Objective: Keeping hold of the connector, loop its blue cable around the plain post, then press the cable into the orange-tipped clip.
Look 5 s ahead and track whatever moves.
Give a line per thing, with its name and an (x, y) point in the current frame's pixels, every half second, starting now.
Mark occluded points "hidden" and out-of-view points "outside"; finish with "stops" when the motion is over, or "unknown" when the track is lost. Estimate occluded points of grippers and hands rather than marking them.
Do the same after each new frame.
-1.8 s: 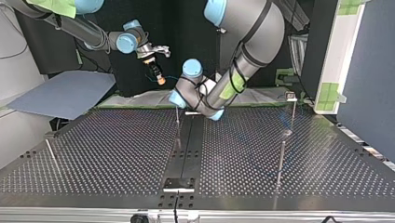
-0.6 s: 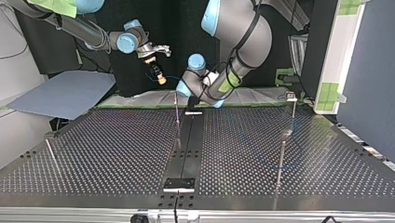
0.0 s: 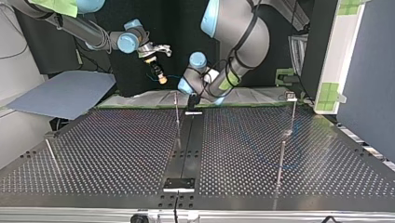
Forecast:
robot's left gripper: (202, 82) (201, 81) (201, 80) (202, 79) (197, 79) (196, 85) (197, 89) (198, 90) (199, 95) (198, 93) (194, 90)
robot's right gripper: (163, 80) (163, 79) (163, 79) (163, 79) (164, 79) (163, 79) (160, 80) (157, 81) (154, 82) (152, 84) (149, 87)

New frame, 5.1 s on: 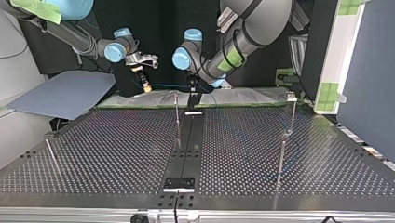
robot's left gripper: (193, 90) (191, 94) (189, 96) (190, 101) (194, 107) (193, 112) (193, 115) (194, 120) (195, 120) (195, 116) (193, 111)
robot's right gripper: (148, 88) (146, 91) (144, 93) (143, 95) (140, 98) (137, 102) (133, 107) stops

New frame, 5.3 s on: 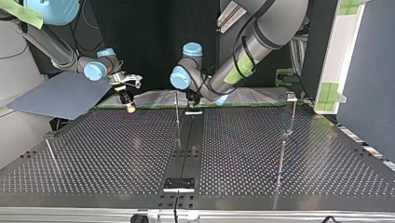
robot's left gripper: (194, 104) (176, 92) (179, 92) (179, 95) (182, 93) (182, 92) (182, 92) (180, 88) (181, 88) (181, 85) (187, 75)

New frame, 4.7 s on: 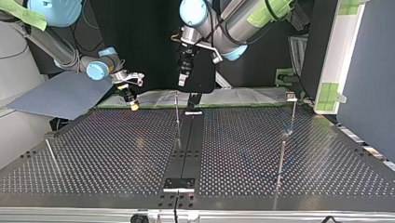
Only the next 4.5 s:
robot's left gripper: (182, 82) (191, 71) (202, 59) (212, 45) stops
robot's right gripper: (135, 106) (135, 106) (132, 105) (130, 107) (126, 108) (117, 111) stops

